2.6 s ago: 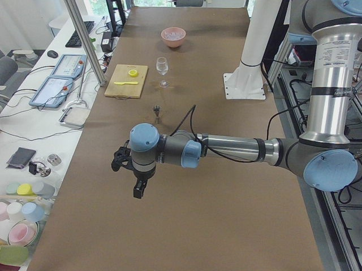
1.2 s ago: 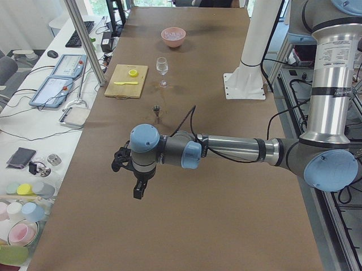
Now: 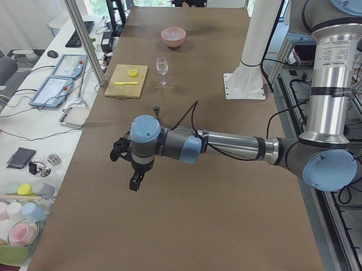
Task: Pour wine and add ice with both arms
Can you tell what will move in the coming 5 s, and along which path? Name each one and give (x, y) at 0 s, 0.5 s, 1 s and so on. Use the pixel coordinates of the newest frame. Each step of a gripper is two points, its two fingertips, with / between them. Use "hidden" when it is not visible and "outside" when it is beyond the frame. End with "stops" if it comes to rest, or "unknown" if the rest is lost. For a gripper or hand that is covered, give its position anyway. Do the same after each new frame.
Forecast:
robot's left gripper: (136, 187)/(146, 168) (134, 185)/(143, 167) (133, 180)/(141, 162) (131, 174)/(139, 156) (129, 150)/(135, 132) (136, 114)/(140, 98) (144, 97)/(146, 83) (157, 97)/(158, 87) (166, 99)/(165, 89) (169, 106)/(166, 97) (168, 115)/(165, 105)

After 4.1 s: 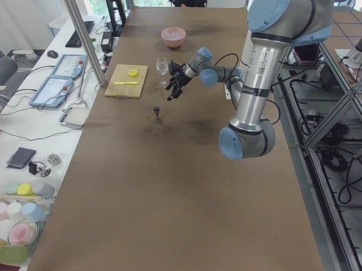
steel jigger: (157, 115) (157, 115) (157, 115) (157, 115) (157, 115) (157, 115) (157, 115) (157, 115) (157, 115) (157, 114) (155, 104)
robot's left gripper: (168, 100)/(166, 90) (169, 108)/(166, 98) (168, 115)/(165, 106) (167, 117)/(163, 108) (163, 114)/(159, 105) (162, 119)/(158, 110) (161, 121)/(156, 112) (158, 122)/(154, 113) (156, 121)/(153, 115) (155, 120)/(153, 116) (152, 113)/(152, 110)

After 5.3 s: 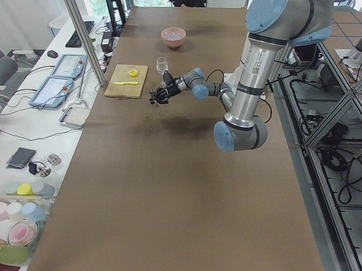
steel jigger: (154, 98) (159, 83) (165, 67) (168, 59) (169, 59) (170, 58) (169, 58) (168, 59) (166, 60) (164, 59) (163, 58)
robot's left gripper: (151, 103)/(150, 100) (155, 74)/(155, 72) (161, 66)/(162, 64) (167, 63)/(169, 62) (168, 61)/(170, 59) (169, 62)/(170, 62) (166, 63)/(168, 63) (164, 65)/(166, 65) (164, 66)/(166, 66) (163, 65)/(165, 65) (161, 63)/(164, 63)

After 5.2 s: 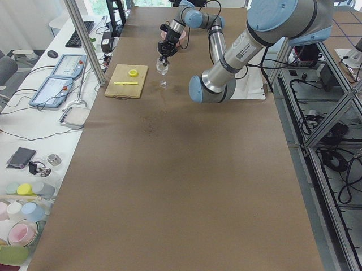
steel jigger: (163, 57) (162, 56) (162, 54) (162, 54) (160, 60) (154, 71) (150, 85) (151, 106) (158, 111) (167, 115) (169, 116)
robot's left gripper: (161, 62)/(163, 62) (159, 60)/(162, 61) (158, 59)/(161, 60) (158, 57)/(161, 59) (159, 59)/(162, 60) (151, 71)/(153, 71) (147, 93)/(149, 92) (147, 111)/(148, 109) (156, 115)/(157, 112) (164, 120)/(164, 117) (164, 117)/(164, 115)

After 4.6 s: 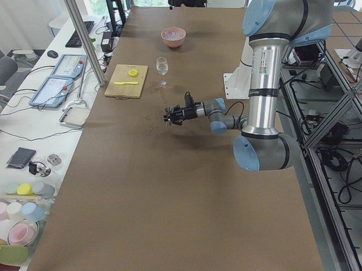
robot's left gripper: (164, 120)/(164, 117) (164, 117)/(164, 115) (165, 120)/(165, 118) (165, 119)/(165, 116) (166, 118)/(166, 115) (166, 120)/(166, 115) (167, 122)/(167, 115) (168, 123)/(168, 113) (170, 124)/(170, 113) (176, 123)/(177, 112) (184, 124)/(185, 113)

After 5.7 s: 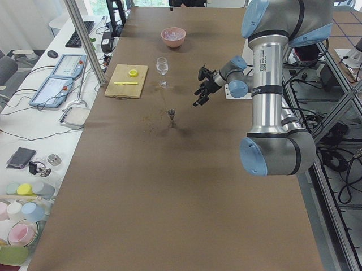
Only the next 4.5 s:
robot's left gripper: (193, 105)/(195, 95) (173, 96)/(177, 89) (140, 109)/(148, 103) (111, 139)/(122, 129) (108, 148)/(119, 136) (107, 150)/(118, 137) (107, 152)/(118, 139) stops
robot's right gripper: (172, 12)/(174, 8) (172, 14)/(173, 10) (173, 17)/(173, 13) (173, 26)/(171, 21) (172, 30)/(170, 24) (170, 33)/(169, 27) (173, 36)/(171, 30) (173, 37)/(172, 32) stops

